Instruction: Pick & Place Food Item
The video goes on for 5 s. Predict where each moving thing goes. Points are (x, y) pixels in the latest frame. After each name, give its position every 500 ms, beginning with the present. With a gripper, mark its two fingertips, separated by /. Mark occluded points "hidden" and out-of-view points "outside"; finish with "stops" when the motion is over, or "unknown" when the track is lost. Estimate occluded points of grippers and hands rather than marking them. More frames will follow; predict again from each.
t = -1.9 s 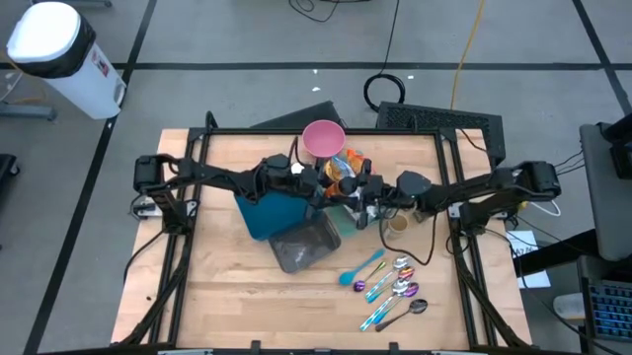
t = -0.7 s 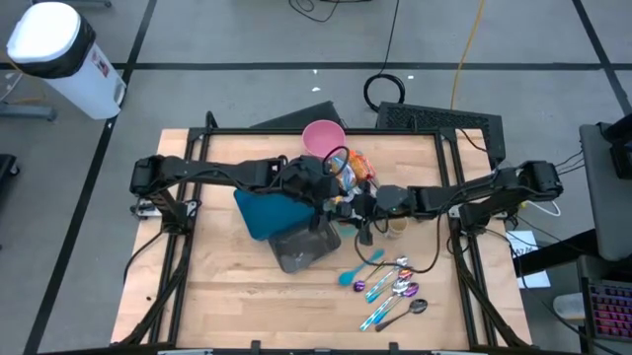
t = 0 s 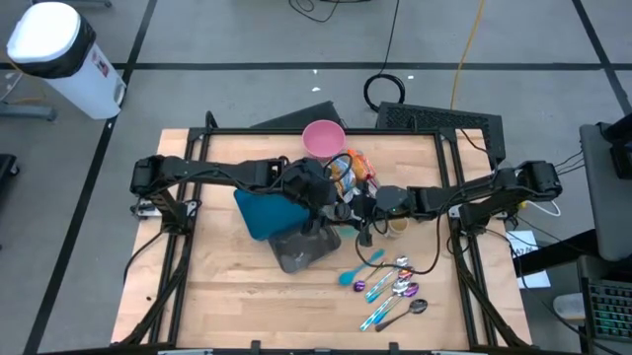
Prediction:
red spice jar with dark lid: (340, 214) (340, 213) (340, 213) (338, 211) (326, 200) (296, 182) (275, 182) stops
robot's left gripper: (344, 203)/(339, 224) (349, 199)/(347, 220) (348, 196)/(347, 216) (348, 200)/(346, 216) (332, 188)/(332, 203) (281, 168)/(287, 180) (256, 178)/(264, 188) (260, 178)/(268, 187) (266, 175)/(277, 188) (268, 173)/(279, 187) (269, 153)/(278, 169)
robot's right gripper: (335, 218)/(335, 210) (335, 218)/(335, 209) (335, 218)/(335, 210) (336, 218)/(336, 210) (344, 220)/(344, 200) (358, 216)/(359, 197) (357, 216)/(357, 196) (357, 216)/(357, 197) (357, 216)/(357, 197) (359, 216)/(359, 197) (376, 192)/(383, 175)

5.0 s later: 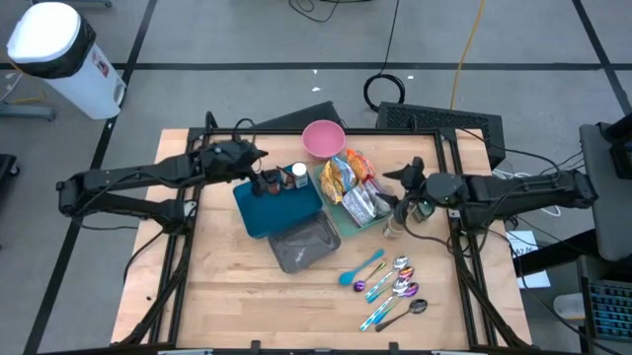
spice jar with tan lid: (396, 227) (396, 227) (396, 227) (396, 227) (396, 227) (396, 227) (396, 227) (392, 230) (386, 236) (382, 239) (381, 241)
robot's left gripper: (269, 153)/(278, 169) (268, 135)/(278, 150) (265, 135)/(275, 147) (269, 141)/(279, 152) stops
robot's right gripper: (376, 192)/(383, 175) (378, 171)/(389, 155) (384, 205)/(381, 185) (382, 235)/(374, 215) (400, 259)/(398, 239) (405, 248)/(410, 231) (396, 242)/(402, 227) (391, 242)/(394, 226) (387, 246)/(389, 230) (386, 247)/(387, 231) (384, 251)/(385, 230)

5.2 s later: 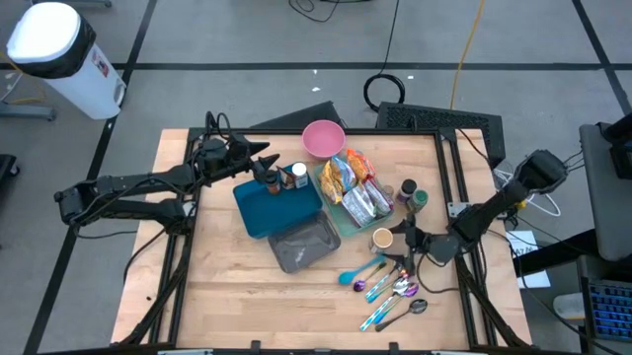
spice jar with tan lid: (380, 242) (378, 243) (376, 245) (371, 244) (354, 234) (338, 223) (337, 223) (336, 223) (335, 223) (336, 225) (336, 229)
robot's left gripper: (270, 143)/(280, 154) (270, 143)/(280, 154) (270, 143)/(280, 154) (271, 144)/(280, 154) (298, 170)/(300, 189) (333, 205)/(331, 226) (338, 214)/(334, 236) (338, 216)/(336, 238) (337, 209)/(337, 237) (336, 204)/(338, 230) (338, 214)/(337, 241)
robot's right gripper: (381, 254)/(382, 232) (375, 253)/(378, 232) (371, 254)/(373, 236) (366, 256)/(367, 237) (345, 242)/(346, 223) (335, 234)/(336, 215) (334, 236)/(334, 218) stops

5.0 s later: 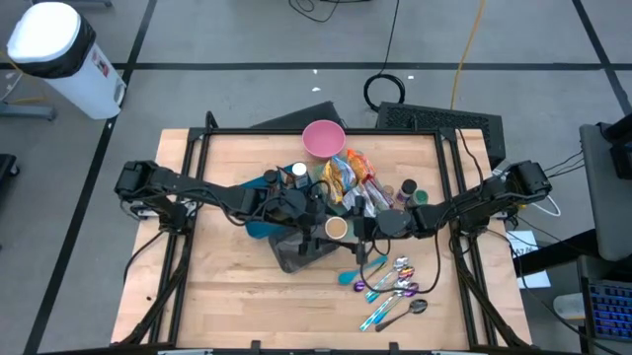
spice jar with tan lid: (336, 229) (339, 227) (318, 203) (275, 187) (254, 188) stops
robot's left gripper: (338, 214)/(337, 241) (339, 215)/(339, 235) (328, 199)/(329, 220) (269, 175)/(280, 191) (245, 180)/(257, 190) (246, 179)/(259, 188) (249, 177)/(265, 188) (250, 173)/(265, 185) (244, 161)/(257, 172) stops
robot's right gripper: (330, 239)/(330, 219) (330, 239)/(330, 219) (333, 238)/(334, 215) (349, 235)/(350, 213) (351, 236)/(351, 213) (351, 236)/(351, 213) (351, 236)/(351, 213) (360, 233)/(360, 211) (389, 201)/(399, 183) (417, 206)/(432, 196) (412, 211)/(426, 204)

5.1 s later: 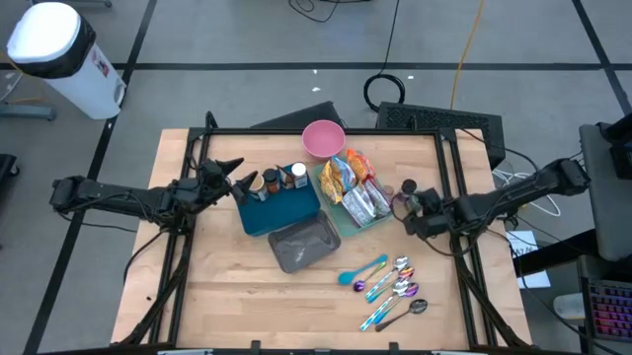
spice jar with green lid: (413, 204) (404, 206) (400, 204) (397, 199) stops
purple-label jar with black lid: (406, 191) (405, 189) (405, 189) (408, 187) (409, 186) (409, 186) hidden hidden (429, 190) hidden hidden
robot's right gripper: (409, 213)/(423, 206) (401, 218)/(413, 211) (396, 215)/(403, 208) (397, 216)/(402, 211) (388, 218)/(392, 212) (395, 198)/(398, 193) (407, 181)/(420, 169) (405, 181)/(419, 171) (410, 184)/(422, 172) (423, 201)/(425, 185) (423, 204)/(424, 189)

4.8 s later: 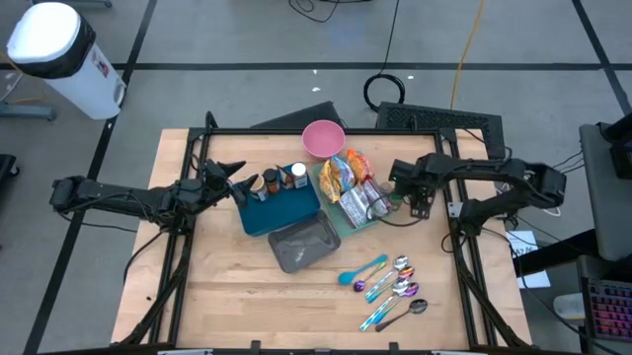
spice jar with green lid: (395, 198) (396, 196) (397, 193) (398, 191) (398, 191) (398, 191) (397, 192) (396, 192) (398, 176) (377, 190) (351, 212)
robot's left gripper: (247, 162)/(258, 174) (247, 162)/(258, 174) (247, 162)/(258, 175) (247, 162)/(258, 174) (247, 162)/(258, 174) (247, 162)/(258, 174) (247, 162)/(258, 174) (247, 163)/(258, 175) (243, 159)/(256, 170) (270, 159)/(279, 174) (340, 186)/(341, 207)
robot's right gripper: (424, 204)/(426, 188) (423, 202)/(425, 187) (429, 198)/(435, 184) (420, 194)/(429, 181) (411, 195)/(419, 182) (401, 192)/(409, 179) (393, 198)/(401, 183) (395, 196)/(402, 187) (396, 179)/(404, 171) (368, 192)/(371, 180) (340, 223)/(340, 210)

